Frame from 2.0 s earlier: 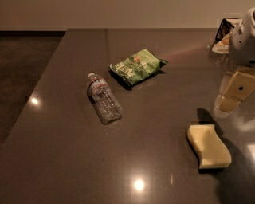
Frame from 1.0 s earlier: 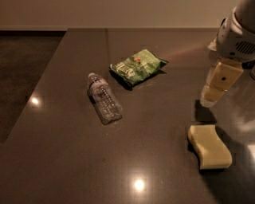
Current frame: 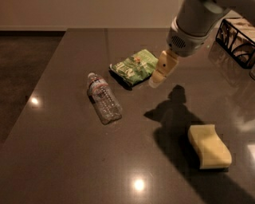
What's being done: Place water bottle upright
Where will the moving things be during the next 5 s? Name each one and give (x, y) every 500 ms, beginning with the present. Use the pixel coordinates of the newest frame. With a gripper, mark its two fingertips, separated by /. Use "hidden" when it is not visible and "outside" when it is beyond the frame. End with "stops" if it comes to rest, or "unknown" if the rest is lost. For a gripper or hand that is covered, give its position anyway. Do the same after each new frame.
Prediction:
robot gripper: (153, 85)/(186, 62) (137, 83)/(177, 61) (135, 82)/(178, 60) (125, 81)/(172, 62) (116, 80)/(167, 64) (95, 86)/(147, 68) (79, 90)/(131, 71) (69, 94)/(121, 75) (68, 98)/(119, 80) (78, 99)/(114, 85) (86, 98)/(108, 87)

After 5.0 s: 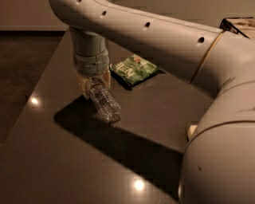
clear plastic water bottle: (102, 96) (101, 92) (100, 84) (103, 75) (107, 70) (110, 68) (112, 68) (116, 67) (120, 69) (125, 71) (129, 73)
robot gripper: (86, 98)/(108, 87) (85, 94)/(103, 82) (80, 82)/(96, 73) (83, 71)/(96, 62) (87, 67)/(98, 57) (91, 67)/(101, 56) (95, 67)/(103, 55) (101, 67)/(108, 54) (107, 69)/(114, 56) (113, 72)/(120, 60) (119, 76)/(126, 63)

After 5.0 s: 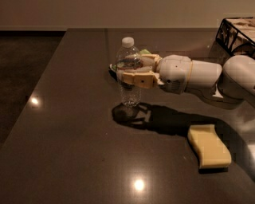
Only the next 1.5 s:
clear plastic water bottle: (129, 73) (132, 79) (131, 80) (131, 81)
robot gripper: (119, 76)/(126, 63) (122, 80)/(129, 68) (121, 82)/(129, 69) (121, 84)/(129, 70)

